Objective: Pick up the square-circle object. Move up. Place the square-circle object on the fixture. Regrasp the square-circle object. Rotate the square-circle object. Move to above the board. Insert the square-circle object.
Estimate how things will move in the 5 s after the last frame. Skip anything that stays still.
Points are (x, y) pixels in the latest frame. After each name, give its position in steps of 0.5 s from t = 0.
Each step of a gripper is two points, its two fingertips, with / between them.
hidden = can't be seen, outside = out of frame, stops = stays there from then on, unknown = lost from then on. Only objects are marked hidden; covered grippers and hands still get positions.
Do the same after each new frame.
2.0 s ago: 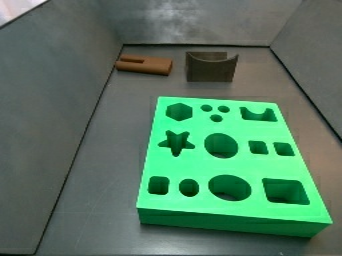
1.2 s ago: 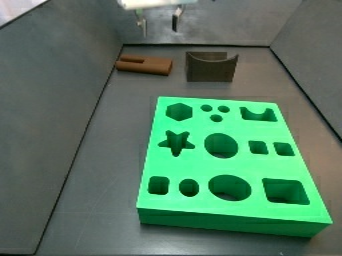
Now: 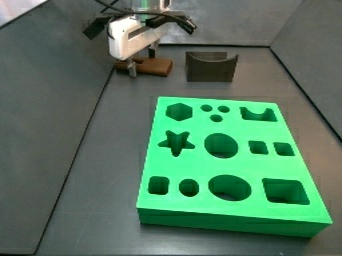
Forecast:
brown two-pronged square-circle peg: (144, 66) (143, 67) (142, 66) (142, 66) (142, 55) (142, 40) (141, 21) (141, 4) (154, 2) (173, 5) (190, 5)
gripper: (153, 62)/(136, 74) (148, 66)/(139, 74) (147, 65)/(140, 71) (147, 66)/(140, 71) (147, 56)/(139, 61) (147, 41)/(139, 46) (146, 23)/(137, 27) (145, 2)/(136, 5) (160, 4)/(146, 8) (180, 8)/(163, 11) (197, 11)/(179, 13)

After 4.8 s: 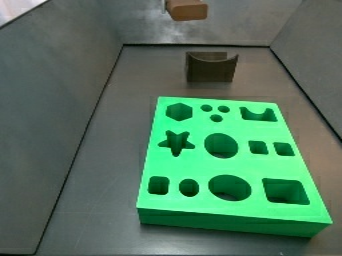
brown two-pronged square-circle peg: (184, 6) (198, 2) (207, 1) (217, 0) (216, 20) (215, 41) (215, 57) stops
gripper: (192, 11)/(174, 12) (205, 9)/(188, 10) (216, 6)/(199, 8) (227, 6)/(210, 8) (224, 28)/(208, 28) (221, 54)/(207, 54) (221, 60)/(207, 60) (232, 54)/(200, 53) (238, 29)/(203, 29) (232, 20)/(196, 19) (212, 19)/(175, 17)

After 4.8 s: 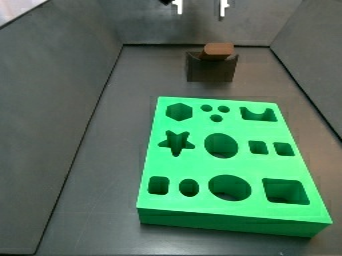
gripper: (221, 19)/(185, 18) (199, 20)/(163, 18) (185, 54)/(151, 48) (181, 60)/(153, 47) (177, 62)/(158, 43) (174, 63)/(165, 39) (171, 64)/(169, 37) (182, 64)/(183, 36) (196, 64)/(195, 36) (207, 64)/(206, 36) (217, 64)/(215, 36)

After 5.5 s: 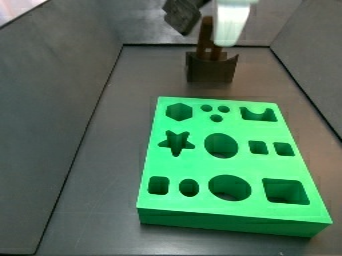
brown two-pronged square-circle peg: (213, 39) (193, 26) (173, 13) (154, 0) (153, 3) (151, 4) (151, 4) (151, 5) (150, 6) (149, 18) (150, 39)
gripper: (216, 42)/(215, 30) (197, 18)/(197, 6) outside outside outside outside outside outside outside (142, 0)/(159, 1) (143, 27)/(159, 27)

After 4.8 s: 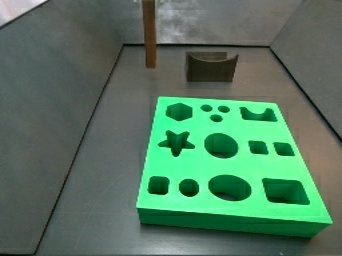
brown two-pronged square-circle peg: (150, 31) (151, 48) stops
gripper: (143, 17)/(159, 17) (145, 35)/(160, 36) (145, 35)/(160, 36) (136, 35)/(170, 35) (133, 11)/(170, 10) (132, 4)/(169, 1) (133, 5)/outside (137, 6)/outside (143, 7)/outside (150, 7)/outside (156, 7)/outside

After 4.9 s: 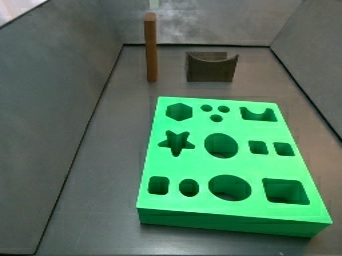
brown two-pronged square-circle peg: (151, 48) (151, 48) (151, 48) (151, 48) (151, 48) (150, 48) (147, 38) (143, 19) (141, 6) (141, 0) (149, 0)
gripper: (155, 7)/outside (161, 6)/outside (166, 5)/(136, 0) (168, 4)/(133, 2) (168, 7)/(131, 7) (168, 31)/(134, 30) (158, 33)/(143, 33) (154, 7)/(137, 6) outside outside outside

